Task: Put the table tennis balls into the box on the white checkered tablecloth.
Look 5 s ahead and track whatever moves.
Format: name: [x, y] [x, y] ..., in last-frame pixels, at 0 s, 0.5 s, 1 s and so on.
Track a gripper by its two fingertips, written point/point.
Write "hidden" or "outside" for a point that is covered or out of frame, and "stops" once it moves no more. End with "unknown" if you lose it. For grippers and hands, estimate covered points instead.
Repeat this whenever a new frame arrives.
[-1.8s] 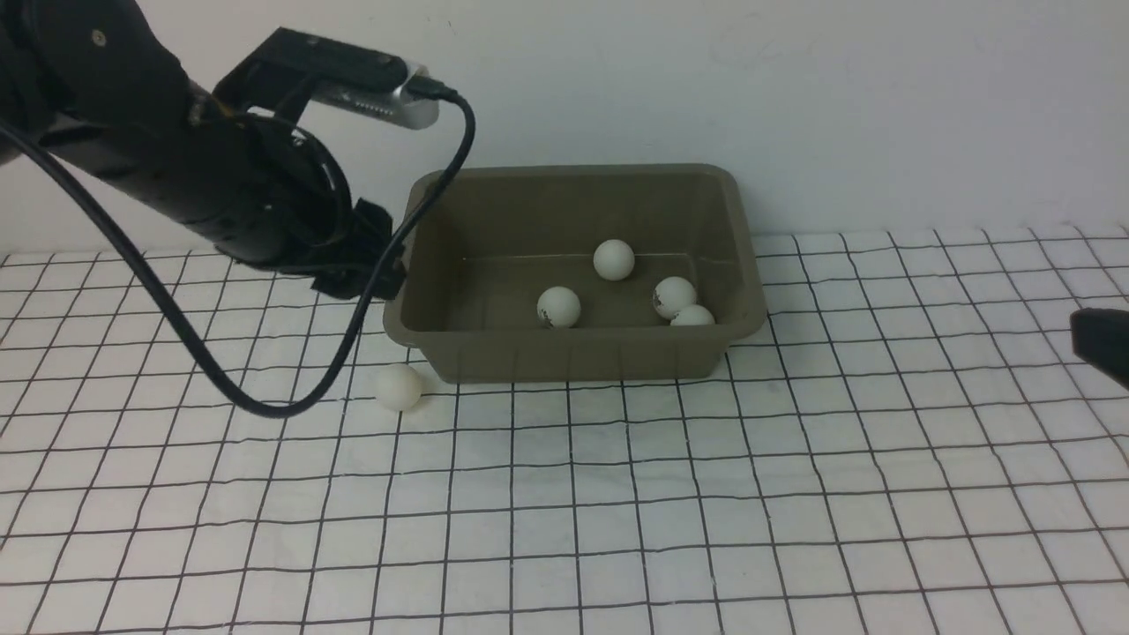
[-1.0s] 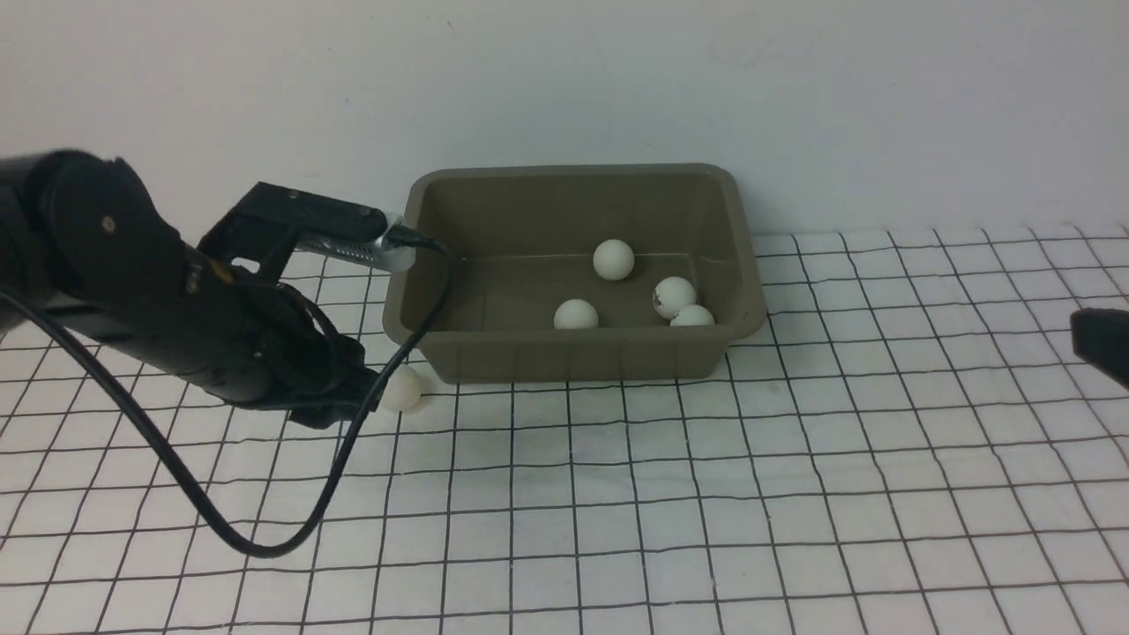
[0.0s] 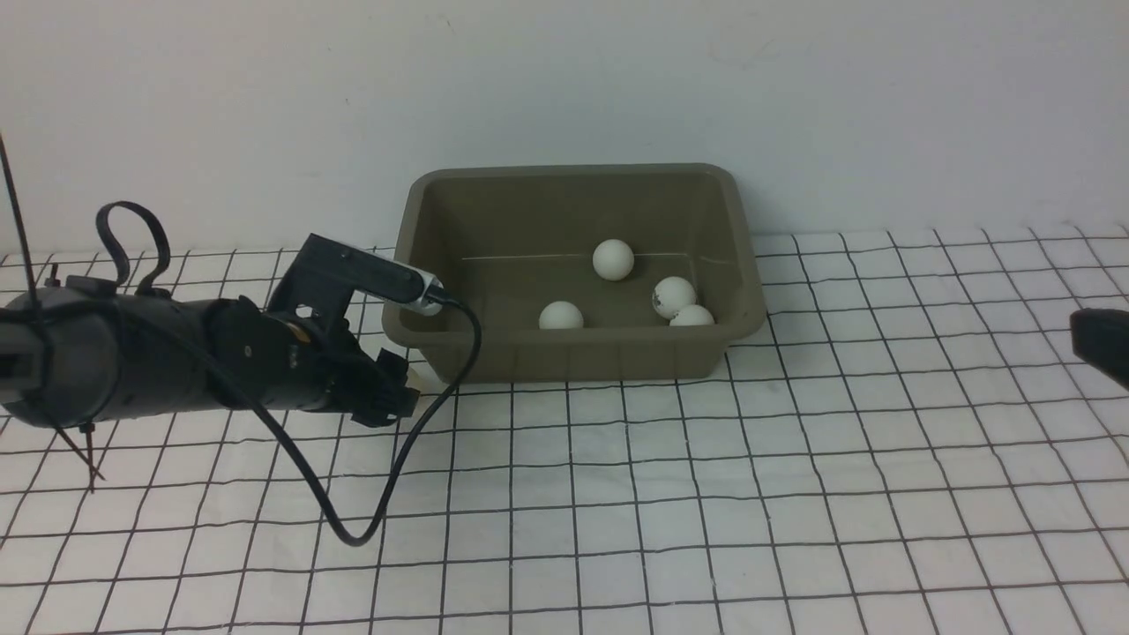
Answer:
white table tennis ball: [402, 386] hidden hidden hidden hidden hidden hidden hidden hidden hidden [492, 300]
robot's left gripper: [350, 364]/[408, 387] [390, 367]/[446, 394] [378, 376]/[434, 401] [378, 363]/[434, 388] [379, 367]/[434, 392] [381, 371]/[434, 394] [389, 368]/[426, 386] [383, 365]/[421, 387] [376, 341]/[418, 366] [442, 226]/[481, 249] [484, 248]/[523, 275]

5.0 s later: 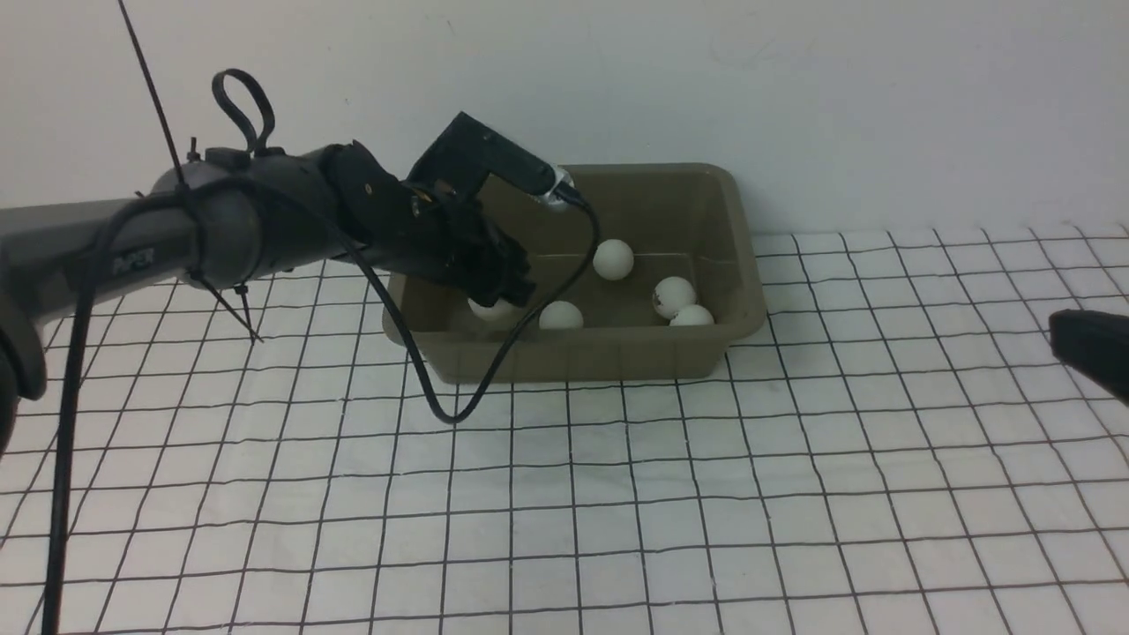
white table tennis ball: [492, 300] [526, 323] [538, 319] stops
robot's left gripper: [484, 248]/[523, 275] [431, 177]/[470, 202] [186, 239]/[237, 268] [204, 208]/[257, 234] [217, 192]/[268, 220] [224, 177]/[272, 203] [276, 148]/[319, 167] [345, 147]/[389, 157] outside outside [92, 526]/[144, 535]
robot's right gripper: [1068, 330]/outside [1064, 325]/outside [1055, 319]/outside outside outside outside outside outside outside stops

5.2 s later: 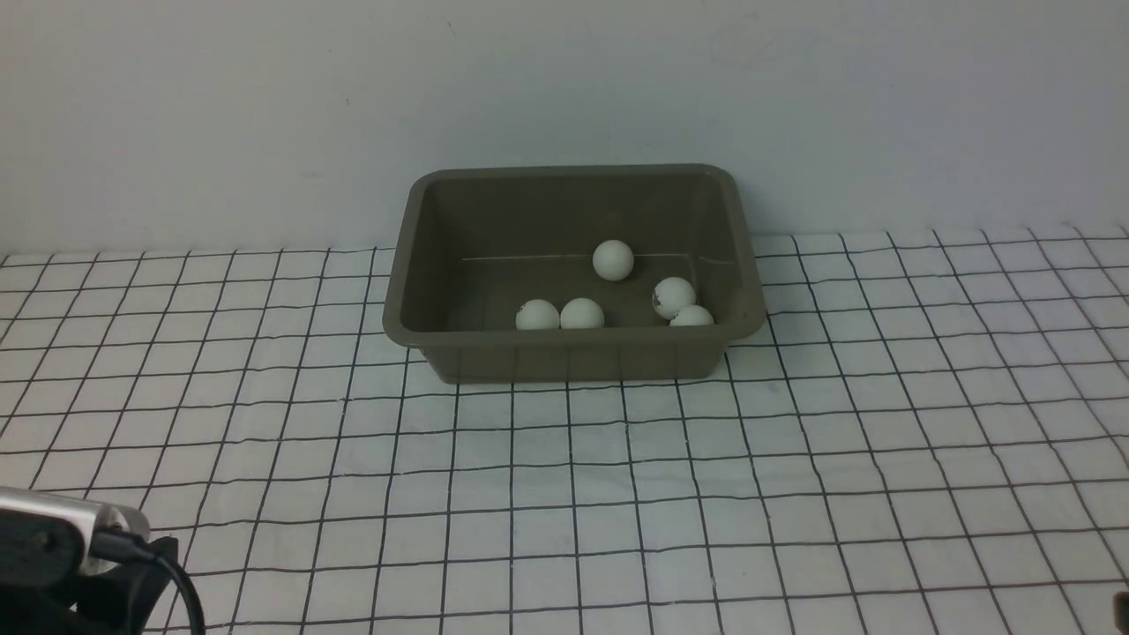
robot's left gripper: [119, 550]/[168, 559] outside/[56, 545] outside outside outside stops
robot's right gripper: outside outside outside outside outside outside outside outside [1127, 596]/outside [1127, 580]/outside outside

